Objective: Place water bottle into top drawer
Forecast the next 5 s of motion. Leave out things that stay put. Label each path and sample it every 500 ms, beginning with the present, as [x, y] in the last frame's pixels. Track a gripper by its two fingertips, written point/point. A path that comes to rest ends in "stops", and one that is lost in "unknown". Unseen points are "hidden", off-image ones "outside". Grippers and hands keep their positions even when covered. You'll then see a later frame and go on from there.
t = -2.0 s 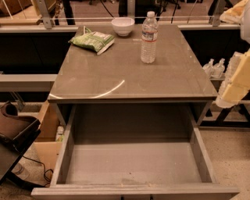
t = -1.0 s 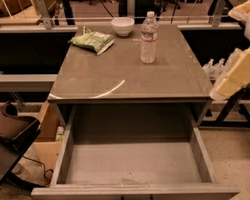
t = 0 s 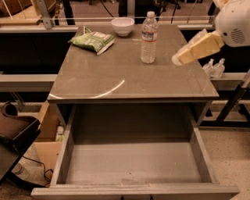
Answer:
robot gripper: [175, 62]/[178, 56] [166, 45]/[171, 40] [163, 33]/[167, 29] [152, 32]/[158, 27] [139, 31]/[146, 26] [133, 32]/[143, 26] [131, 32]/[142, 25] [131, 34]/[146, 25] [131, 36]/[154, 25] [132, 38]/[159, 26] [134, 37]/[158, 26]

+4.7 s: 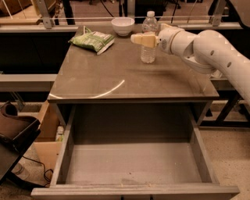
clear plastic water bottle: [149, 38] [148, 38] [146, 38] [145, 39] [146, 37] [148, 39] [149, 52] [146, 66] [151, 76] [161, 83] [171, 89]
robot gripper: [132, 38]/[161, 26] [134, 36]/[157, 27] [136, 34]/[153, 28] [137, 33]/[151, 28] [138, 31]/[152, 26] [139, 34]/[154, 28] [138, 47]/[155, 39] [135, 63]/[153, 52] [139, 74]/[158, 62] [150, 80]/[169, 68] [160, 86]/[180, 75]

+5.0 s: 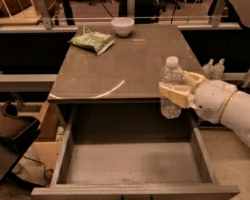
clear plastic water bottle: [171, 89] [166, 97] [161, 106] [159, 115] [147, 121] [133, 127] [121, 131] [112, 134] [106, 139] [103, 144] [102, 149]
robot gripper: [160, 86]/[180, 75] [156, 95]/[174, 84] [152, 104]/[168, 93] [151, 114]/[165, 101] [139, 121]/[153, 107] [126, 128]/[138, 113] [114, 132]/[124, 116] [105, 137]/[113, 119] [99, 142]/[107, 124] [96, 147]/[103, 129] [96, 152]/[102, 134]

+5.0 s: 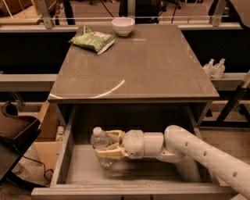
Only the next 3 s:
clear plastic water bottle: [102, 149] [103, 149] [104, 149] [104, 149] [104, 148] [96, 136] [93, 128]
robot gripper: [96, 152]/[102, 134] [97, 153]/[103, 134] [98, 153]/[104, 135] [98, 153]/[104, 135] [98, 154]/[104, 134] [100, 163]/[107, 129] [102, 171]/[110, 124]

